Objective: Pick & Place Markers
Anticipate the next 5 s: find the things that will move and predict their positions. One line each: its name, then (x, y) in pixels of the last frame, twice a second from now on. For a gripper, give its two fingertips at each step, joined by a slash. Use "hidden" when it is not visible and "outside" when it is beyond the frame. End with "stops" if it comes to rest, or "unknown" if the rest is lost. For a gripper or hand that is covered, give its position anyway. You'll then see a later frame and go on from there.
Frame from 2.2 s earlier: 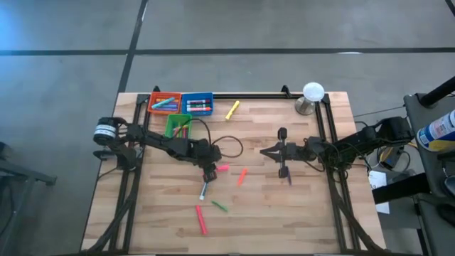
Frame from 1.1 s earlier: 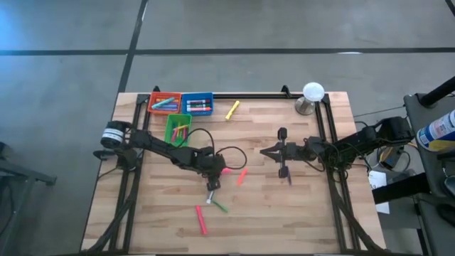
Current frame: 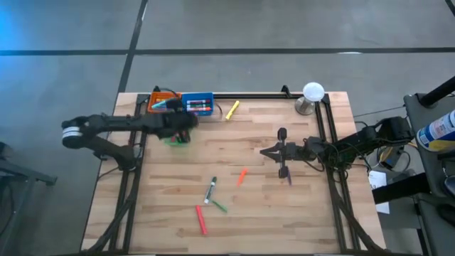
thin orange marker: (242, 177) (242, 177) (242, 177) (242, 177) (242, 177) (242, 177) (241, 177) (238, 173) (229, 167) (221, 166) (213, 150)
robot's left gripper: (186, 116)/(187, 118) (166, 101)/(167, 103) (165, 100)/(167, 105) (182, 108)/(183, 110) (199, 132)/(199, 132) (197, 134)/(197, 134) (198, 136)/(198, 137) (201, 144)/(202, 144) (212, 160)/(213, 164) (218, 166)/(219, 170) (208, 153)/(208, 154)
robot's right gripper: (260, 152)/(260, 152) (259, 152)/(259, 152) (259, 152)/(259, 152) (258, 153)/(258, 153) (253, 158)/(253, 158) (254, 175)/(254, 169) (244, 176)/(243, 169) (243, 175)/(242, 174) (228, 167)/(228, 165) stops

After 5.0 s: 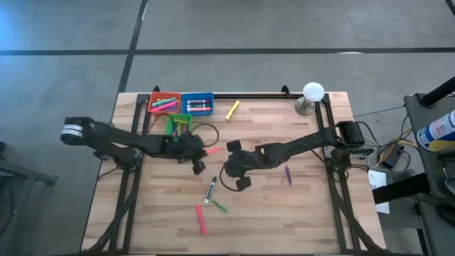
thin orange marker: (213, 150) (184, 128) hidden hidden (178, 134) stops
coral pink highlighter: (201, 220) (201, 220) (201, 220) (201, 220) (201, 220) (201, 220) (201, 219) (197, 215) (188, 202) (182, 180) hidden
robot's left gripper: (208, 153)/(208, 154) (177, 128)/(178, 129) (174, 132)/(176, 134) (182, 139)/(184, 141) (192, 192)/(192, 192) (204, 225)/(203, 230) (206, 230)/(204, 235) (202, 224)/(199, 228) (198, 217)/(196, 221) (194, 183)/(194, 185) (175, 116)/(176, 118)
robot's right gripper: (225, 168)/(224, 165) (225, 167)/(225, 162) (227, 167)/(226, 163) (230, 171)/(229, 167) (239, 186)/(239, 185) (241, 189)/(241, 188) stops

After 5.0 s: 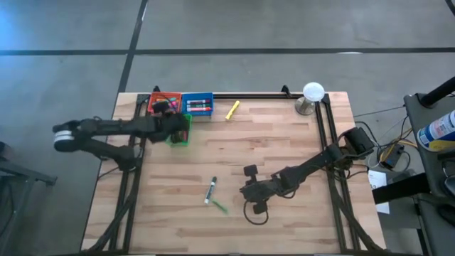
thin green marker: (220, 206) (220, 206) (220, 206) (220, 206) (220, 206) (217, 213) (218, 216) (218, 216) (219, 216) hidden hidden
robot's left gripper: (175, 116)/(176, 118) (178, 101)/(179, 103) (173, 100)/(175, 104) (196, 117)/(198, 120) (193, 131)/(194, 132) stops
robot's right gripper: (240, 191)/(240, 190) (240, 191)/(240, 190) (240, 191)/(240, 190) (237, 194)/(237, 193) (228, 209)/(229, 203) (225, 213)/(225, 209) (222, 214)/(221, 208) (217, 215)/(216, 206) (217, 218)/(219, 209) (216, 218)/(218, 209) (225, 211)/(225, 207)

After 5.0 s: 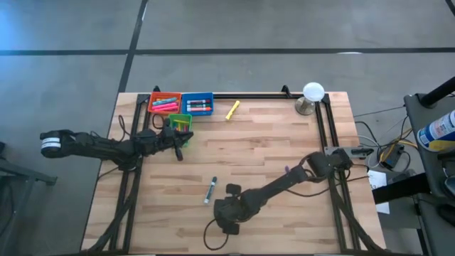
thin green marker: hidden hidden (228, 169) (227, 170) (226, 171) (191, 135) hidden hidden hidden (182, 130) (182, 130)
robot's left gripper: (193, 133)/(194, 134) (198, 137)/(198, 138) (213, 159)/(212, 166) (227, 167)/(226, 174) (226, 170)/(225, 173) (206, 132)/(207, 134) (181, 117)/(182, 118) (178, 120)/(181, 121) (192, 126)/(194, 129) (203, 146)/(203, 147) (206, 147)/(206, 148)
robot's right gripper: (225, 211)/(225, 207) (228, 195)/(228, 193) (227, 170)/(227, 168) (226, 172)/(226, 170) (225, 173)/(225, 171) (226, 177)/(226, 170) (226, 177)/(226, 170) (226, 177)/(226, 170) (231, 175)/(231, 170) (267, 175)/(268, 174) (285, 180)/(290, 176)

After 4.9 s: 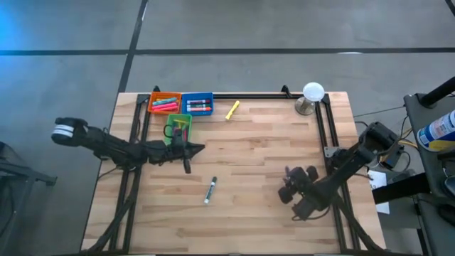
thin purple marker: (288, 176) (288, 176) (272, 178) (245, 182) (239, 185) (238, 185) (212, 161) (179, 130) hidden hidden hidden
robot's left gripper: (205, 146)/(205, 147) (212, 149)/(213, 152) (216, 163)/(216, 164) (227, 176)/(227, 181) (234, 183)/(233, 188) (234, 183)/(234, 186) (220, 161)/(221, 163) (183, 127)/(184, 128) (176, 126)/(178, 127) (180, 125)/(184, 128) (194, 148)/(196, 152)
robot's right gripper: (284, 179)/(288, 176) (286, 179)/(290, 176) (272, 178)/(273, 178) (242, 185)/(242, 183) (237, 185)/(238, 184) (237, 186)/(238, 184) (238, 189)/(239, 183) stops

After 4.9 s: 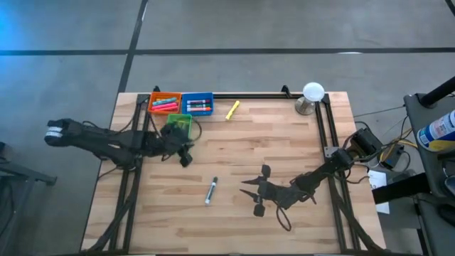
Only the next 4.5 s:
robot's left gripper: (192, 140)/(194, 143) (204, 173)/(206, 176) (212, 183)/(214, 186) (211, 187)/(213, 190) (210, 186)/(212, 190) (207, 184)/(208, 187) (202, 151)/(202, 153) (200, 109)/(200, 111) (196, 98)/(196, 101) (197, 96)/(199, 99)

